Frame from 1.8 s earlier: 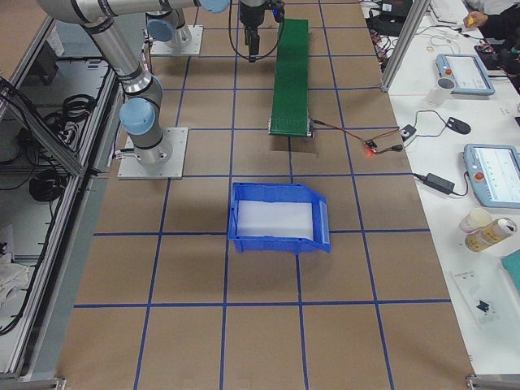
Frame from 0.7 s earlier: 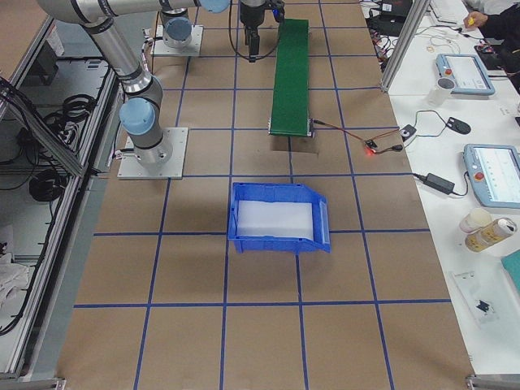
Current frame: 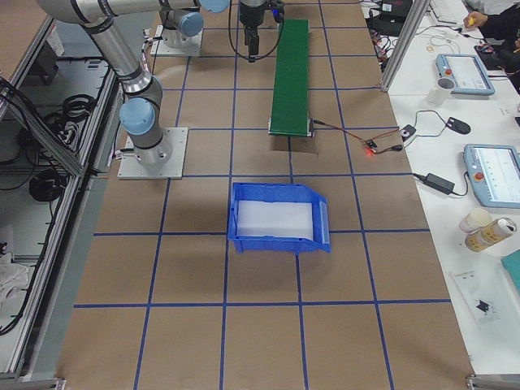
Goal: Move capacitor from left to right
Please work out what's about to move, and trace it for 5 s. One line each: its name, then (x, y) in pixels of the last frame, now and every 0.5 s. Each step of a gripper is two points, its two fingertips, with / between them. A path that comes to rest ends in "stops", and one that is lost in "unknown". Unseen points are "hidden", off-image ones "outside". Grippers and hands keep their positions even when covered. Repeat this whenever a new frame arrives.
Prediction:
robot's left gripper: outside outside outside/(273, 1) outside/(273, 3) outside/(272, 3) outside/(271, 5) (270, 1)/(271, 5) outside/(272, 1) outside outside/(291, 2) (299, 10)/(298, 14)

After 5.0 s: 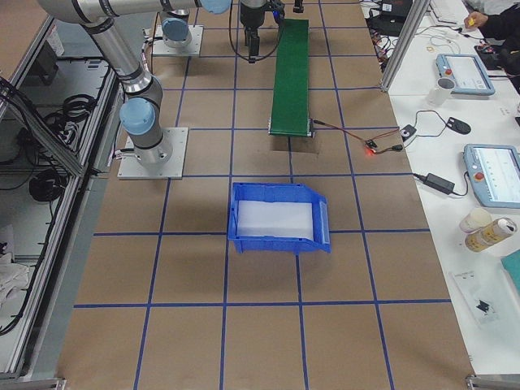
small dark cylindrical capacitor: (298, 10) (298, 14) (298, 17) hidden hidden (292, 31) (291, 33) (291, 37) (291, 41) hidden hidden
robot's left gripper: (299, 11)/(298, 14) (300, 17)/(299, 21) (299, 19)/(298, 23) (298, 19)/(297, 23) (293, 25)/(292, 29) (293, 23)/(293, 29) (286, 12)/(286, 22) outside/(285, 6) outside outside outside
robot's right gripper: (249, 47)/(252, 63) (250, 47)/(253, 63) (254, 47)/(257, 64) (274, 63)/(277, 81) (293, 69)/(295, 89) (298, 80)/(300, 100) (293, 88)/(294, 108) stops

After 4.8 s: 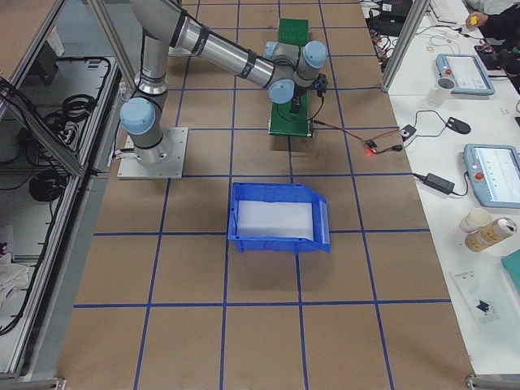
small dark cylindrical capacitor: hidden hidden hidden hidden hidden hidden (288, 92) (288, 98) (288, 102) (287, 107) (292, 115)
robot's right gripper: (292, 93)/(292, 111) (292, 92)/(292, 110) (292, 92)/(292, 110) (292, 93)/(293, 111) (291, 91)/(292, 109) (288, 82)/(287, 99) (288, 82)/(288, 98) (289, 90)/(290, 105) (289, 98)/(291, 111) (288, 106)/(289, 114) (292, 111)/(293, 116)

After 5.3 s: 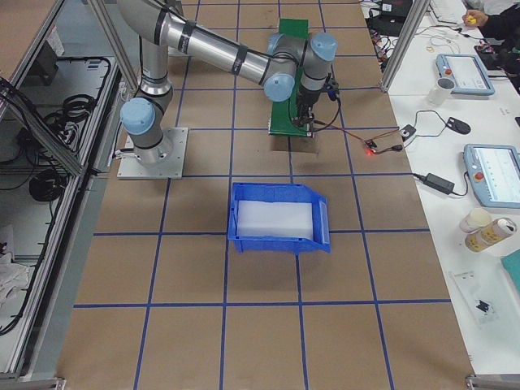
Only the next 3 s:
small dark cylindrical capacitor: (299, 122) (295, 163) (292, 205) (293, 217) stops
robot's right gripper: (299, 120)/(301, 127) (293, 167)/(297, 173) (283, 207)/(289, 213) (279, 210)/(290, 220) (270, 151)/(286, 170) (264, 81)/(273, 100) (260, 44)/(264, 61)

